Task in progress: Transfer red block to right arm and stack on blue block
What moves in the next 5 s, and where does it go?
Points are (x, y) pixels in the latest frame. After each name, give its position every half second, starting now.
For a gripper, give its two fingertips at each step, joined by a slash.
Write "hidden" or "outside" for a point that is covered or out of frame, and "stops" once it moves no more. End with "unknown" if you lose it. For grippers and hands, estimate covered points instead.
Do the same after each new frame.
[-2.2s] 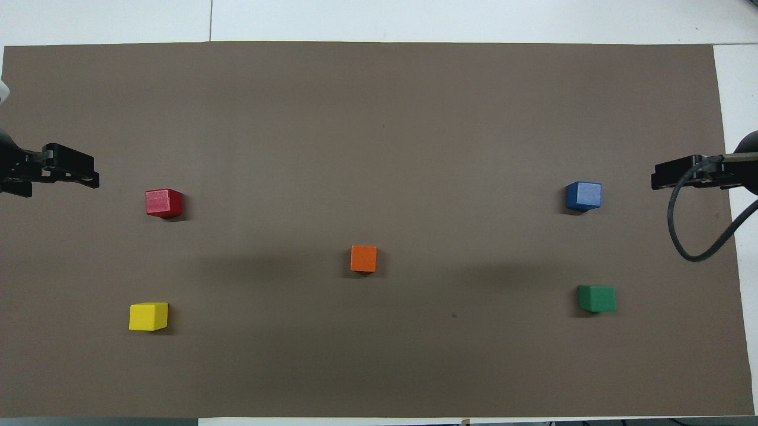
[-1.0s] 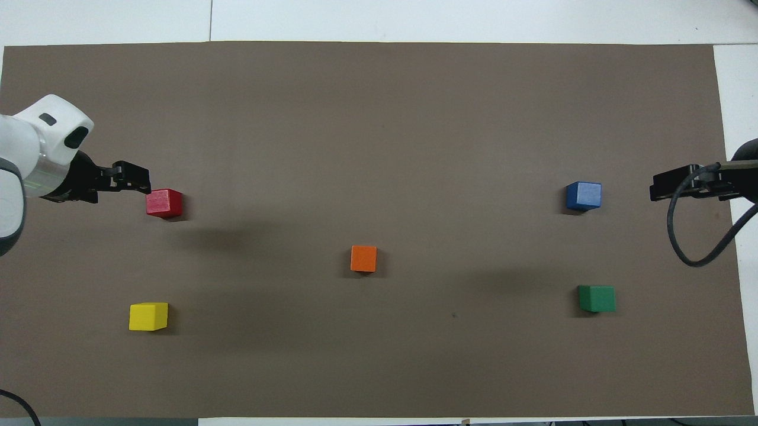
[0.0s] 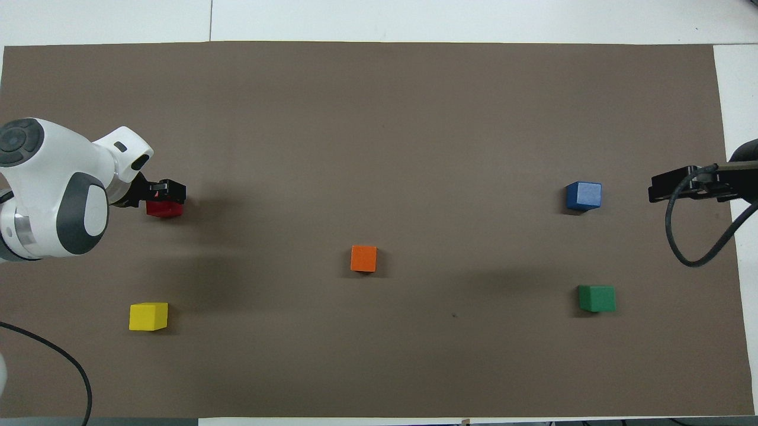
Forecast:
red block: (165, 204) (165, 204) (164, 206) (186, 187) (236, 180) (264, 189) (317, 190) (372, 204) (415, 226) (420, 227) (426, 231)
robot's left gripper: (179, 197)/(137, 201) (182, 200)/(146, 203) (177, 203)/(154, 213) (200, 173)/(189, 200) (249, 165)/(245, 196) (272, 175)/(273, 206) (323, 171)/(326, 204) (384, 182)/(389, 217) (423, 204)/(431, 238) (426, 206)/(436, 238) (434, 211)/(445, 242)
robot's right gripper: (719, 194)/(655, 194) (714, 197)/(651, 197) (710, 198)/(647, 198) (665, 195)/(616, 197) (581, 206)/(574, 209) (522, 217)/(552, 224) (477, 213)/(519, 213) (458, 218)/(493, 212) (440, 228)/(470, 219) (422, 235)/(451, 225) (409, 240)/(436, 230)

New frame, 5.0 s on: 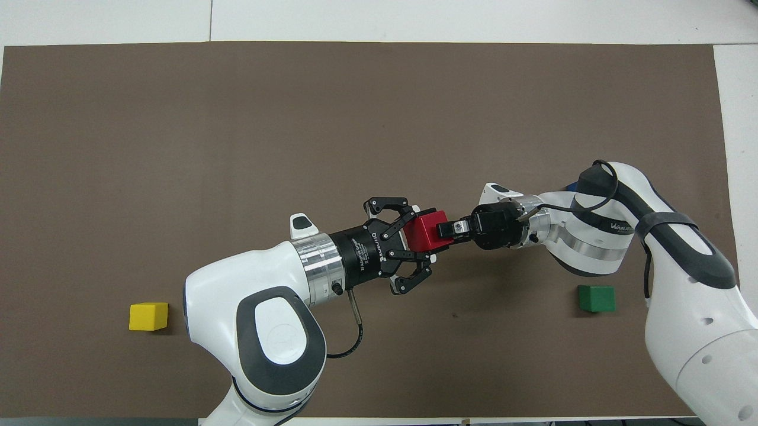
red block: (426, 231) (426, 232) (424, 232) (423, 229) (425, 222) (437, 209) (484, 183) (553, 169) (607, 172) (610, 176) (602, 182)
robot's left gripper: (433, 210)/(444, 242) (434, 211)/(445, 242) (431, 210)/(442, 241) (425, 203)/(442, 247) (390, 192)/(410, 244) (325, 171)/(343, 222) (271, 185)/(264, 236) (199, 209)/(159, 241) (168, 202)/(116, 224) (146, 201)/(88, 218) (124, 208)/(68, 227)
robot's right gripper: (410, 240)/(438, 230) (402, 239)/(424, 231) (403, 236)/(419, 230) (402, 232)/(417, 226) (403, 227)/(416, 221) (415, 213)/(425, 207) (466, 187)/(466, 178) (538, 175)/(526, 167) (612, 174)/(586, 170) (615, 172)/(586, 170) (606, 179)/(579, 177)

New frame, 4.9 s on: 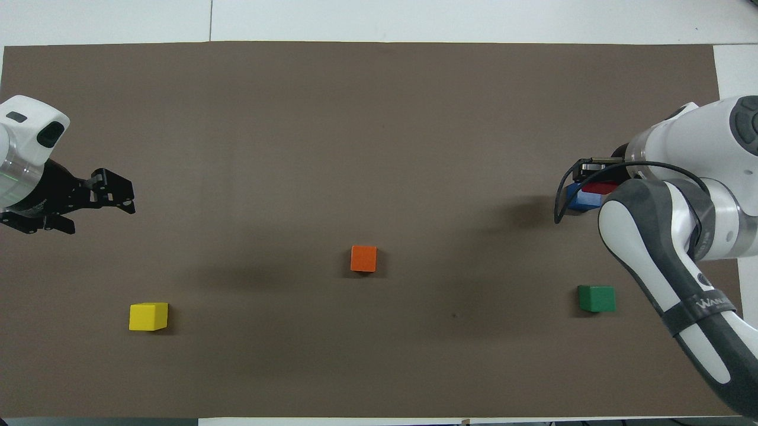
robot's left gripper: (128, 207)/(72, 226) (107, 210)/(48, 229) (106, 204)/(46, 220) stops
robot's right gripper: (607, 179)/(580, 177) (611, 184)/(585, 181) (606, 185)/(581, 182) (602, 190)/(577, 187) (605, 190)/(579, 188) (606, 191)/(577, 188) (615, 191)/(571, 188) (623, 177)/(577, 174) (648, 171)/(593, 169) (690, 191)/(627, 189) (714, 191)/(651, 185)

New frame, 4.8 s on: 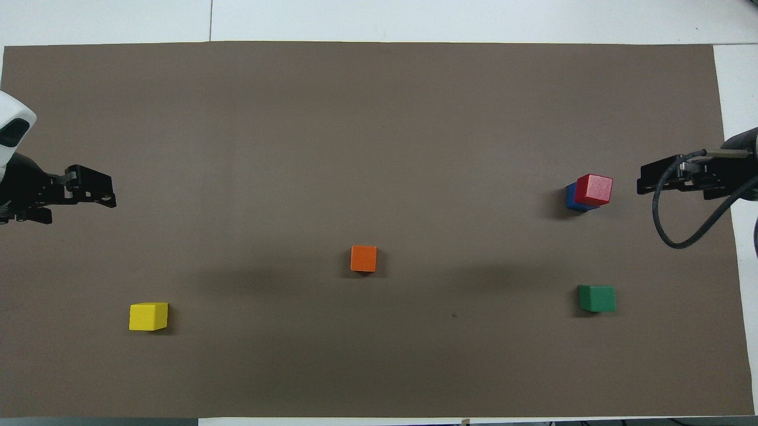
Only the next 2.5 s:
robot's right gripper: (706, 191)/(644, 186) (722, 189)/(658, 183) (732, 180)/(666, 177) (733, 190)/(667, 188) (738, 194)/(672, 191) (745, 196)/(678, 196)

